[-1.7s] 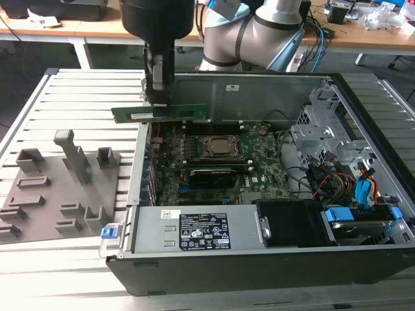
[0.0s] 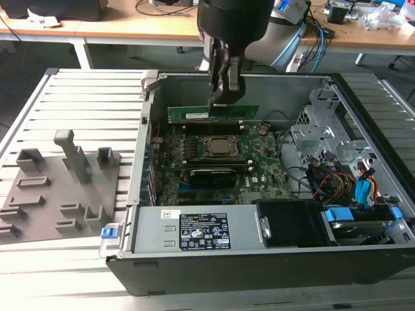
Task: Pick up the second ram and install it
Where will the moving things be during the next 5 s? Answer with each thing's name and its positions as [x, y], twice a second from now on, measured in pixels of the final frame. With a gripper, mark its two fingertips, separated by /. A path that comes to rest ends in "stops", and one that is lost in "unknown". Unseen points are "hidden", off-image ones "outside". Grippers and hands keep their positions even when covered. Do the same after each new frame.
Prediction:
green RAM stick: [213, 113] [236, 113] [249, 115] [257, 117] [256, 113] [254, 107] [252, 103] [251, 105] [250, 108] stops
gripper: [220, 113]/[221, 115] [236, 113]/[237, 114] [259, 113]/[259, 114] [258, 115]/[259, 117] [257, 113]/[258, 114] [254, 104]/[255, 106] [253, 101]/[253, 103] [252, 104]/[252, 105] [251, 107]/[251, 109] [250, 112]/[250, 114] [250, 112]/[250, 114]

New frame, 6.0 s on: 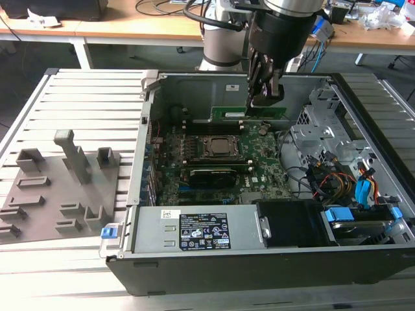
green RAM stick: [248, 113] [247, 116] [246, 118] [245, 120] [245, 123] [244, 127] [244, 130] [243, 133] [242, 135] [242, 138] [241, 140]
gripper: [250, 113]/[250, 114] [248, 114]/[248, 115] [247, 117]/[247, 119] [246, 121]/[247, 122] [245, 126]/[246, 128] [245, 128]/[245, 130] [244, 130]/[245, 132] [244, 133]/[244, 135] [243, 136]/[244, 138] [243, 138]/[243, 140] [243, 140]/[243, 142]

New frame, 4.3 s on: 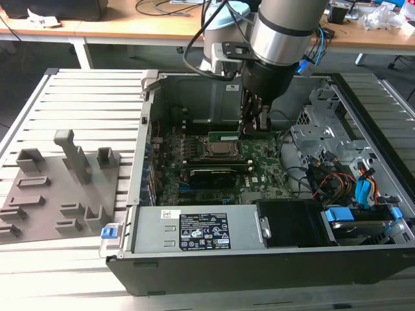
green RAM stick: [242, 137] [241, 139] [241, 141] [241, 142] [241, 144] [240, 146] [239, 148] [237, 150] [232, 151] [226, 150] [222, 151]
gripper: [243, 137]/[243, 139] [243, 139]/[243, 141] [242, 141]/[243, 143] [242, 143]/[242, 145] [242, 144]/[242, 146] [241, 146]/[242, 148] [240, 150]/[241, 152] [238, 151]/[238, 153] [230, 150]/[230, 152] [222, 152]/[222, 153] [222, 152]/[222, 153]

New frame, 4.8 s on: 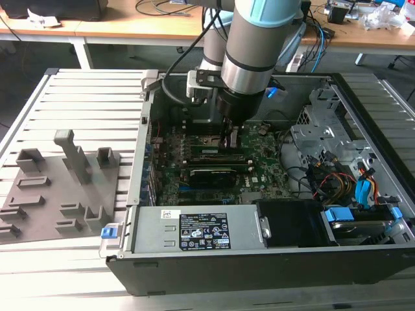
green RAM stick: [222, 150] [222, 152] [221, 153] [220, 155] [219, 157] [219, 158] stops
gripper: [222, 152]/[223, 153] [222, 153]/[222, 154] [221, 154]/[221, 155] [220, 156]/[220, 157] [219, 158]/[219, 159] [219, 159]/[219, 160] stops

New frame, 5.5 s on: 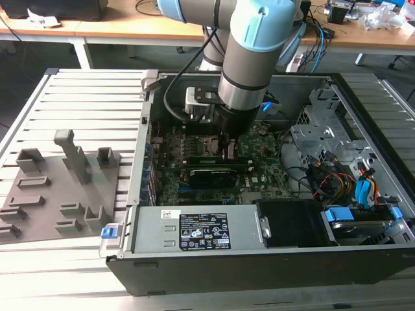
gripper: [220, 160]/[220, 164] [221, 151]/[221, 155] [222, 144]/[222, 148] [222, 142]/[222, 142] [222, 141]/[222, 142] [222, 141]/[222, 141] [233, 143]/[233, 143] [244, 153]/[244, 153] [244, 157]/[244, 158] [245, 156]/[245, 156] [230, 156]/[230, 156]

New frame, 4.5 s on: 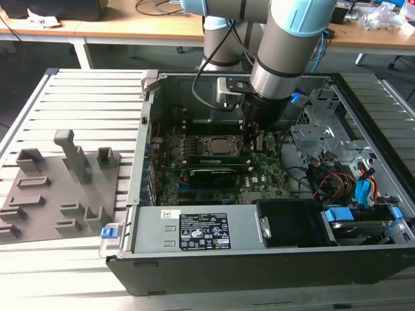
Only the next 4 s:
gripper: [245, 156]/[245, 156] [230, 156]/[230, 156] [212, 156]/[212, 156] [203, 158]/[203, 159] [205, 156]/[205, 156] [218, 155]/[218, 156] [220, 146]/[220, 147] [221, 136]/[221, 136] [221, 136]/[221, 136]

